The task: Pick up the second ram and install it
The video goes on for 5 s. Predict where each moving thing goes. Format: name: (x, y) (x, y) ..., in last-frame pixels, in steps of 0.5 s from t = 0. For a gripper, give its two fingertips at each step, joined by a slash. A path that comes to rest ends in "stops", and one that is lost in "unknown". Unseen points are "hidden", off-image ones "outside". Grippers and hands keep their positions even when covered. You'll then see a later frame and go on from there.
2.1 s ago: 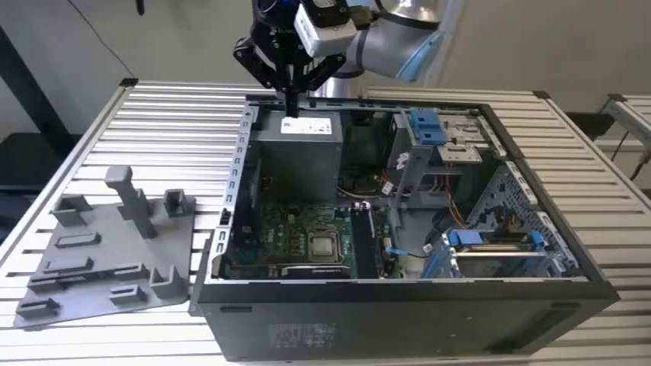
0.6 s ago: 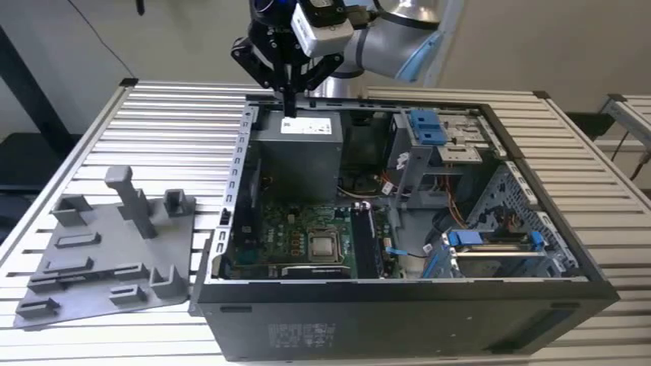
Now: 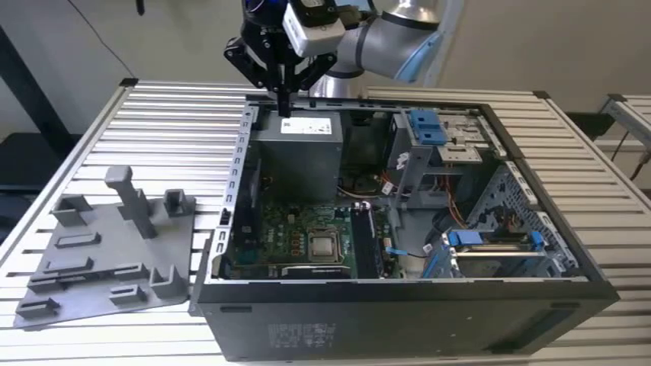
gripper: (285, 112)/(285, 112) (281, 113)/(281, 113) (278, 113)/(277, 113) (274, 113)/(273, 113) (271, 113)/(270, 113) (267, 113)/(267, 113) (263, 113)/(263, 113) (258, 113)/(258, 113) (252, 113)/(252, 113) (246, 114)/(245, 114) (237, 114)/(237, 114)

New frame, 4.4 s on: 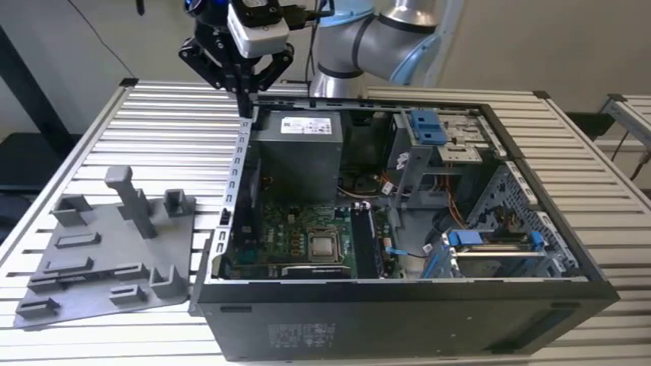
gripper: (247, 114)/(247, 114) (239, 114)/(239, 114) (228, 114)/(228, 114) (214, 114)/(214, 114) (202, 114)/(202, 114) (191, 114)/(191, 114) (182, 114)/(182, 114) (173, 114)/(172, 114) (161, 114)/(161, 114) (152, 115)/(151, 115) (142, 115)/(142, 115)

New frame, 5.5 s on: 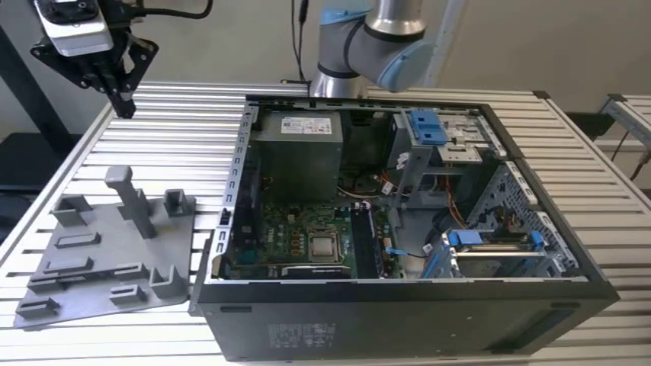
gripper: (128, 115)/(128, 115) (114, 115)/(114, 115) (98, 115)/(98, 115) (86, 116)/(85, 116) (82, 116)/(81, 116) (80, 118)/(79, 118) (70, 129)/(69, 129) (60, 142)/(60, 142) (51, 156)/(51, 156) (42, 171)/(41, 171) (34, 186)/(33, 186)

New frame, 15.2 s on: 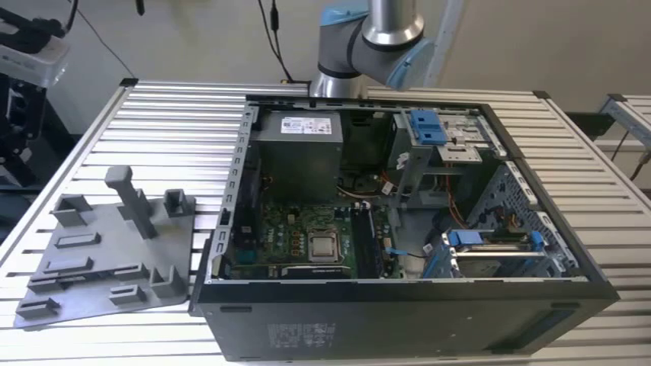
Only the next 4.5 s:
gripper: (26, 185)/(26, 185) (26, 187)/(26, 187) (26, 189)/(26, 189) (26, 190)/(26, 190) (27, 192)/(26, 192) (28, 194)/(27, 194) (27, 195)/(26, 195) (26, 195)/(26, 196) (26, 196)/(26, 196) (29, 191)/(23, 201)

